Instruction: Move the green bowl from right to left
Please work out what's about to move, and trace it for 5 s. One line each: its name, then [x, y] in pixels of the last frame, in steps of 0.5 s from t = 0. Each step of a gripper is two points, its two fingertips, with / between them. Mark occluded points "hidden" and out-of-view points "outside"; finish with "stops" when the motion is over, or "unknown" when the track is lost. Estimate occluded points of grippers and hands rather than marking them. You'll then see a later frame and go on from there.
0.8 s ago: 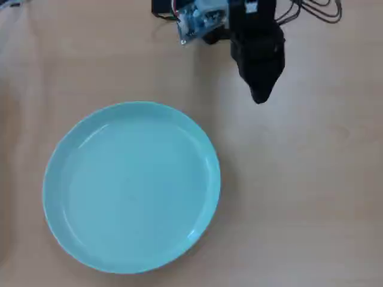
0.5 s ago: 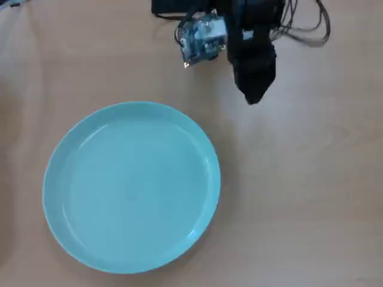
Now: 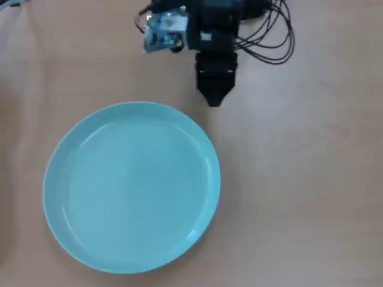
turquoise green shallow bowl: [132, 187] [132, 187] [132, 187] [132, 187] [131, 188] [131, 190] [168, 205] [211, 219] [256, 224] [318, 211] [365, 184]
gripper: [212, 107]/[213, 89] [148, 88]/[151, 72] [129, 115]/[132, 98] [129, 120]/[129, 103] [121, 121]/[120, 111] [118, 116]/[118, 116] [136, 129]/[136, 129] [185, 147]/[185, 147] [239, 148]/[239, 148] [296, 136]/[296, 136] [331, 112]/[331, 112]

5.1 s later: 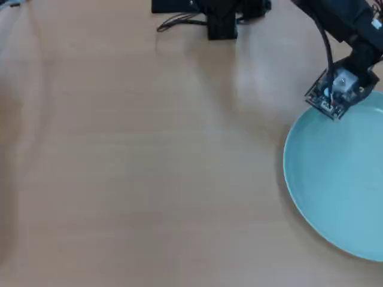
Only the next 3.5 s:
gripper: [334, 108]/[334, 108] [336, 108]/[336, 108] [351, 118]/[334, 99] [338, 115]/[319, 93] [271, 121]/[256, 100] [252, 120]/[239, 100] [245, 99]/[235, 86] [235, 92]/[228, 89]

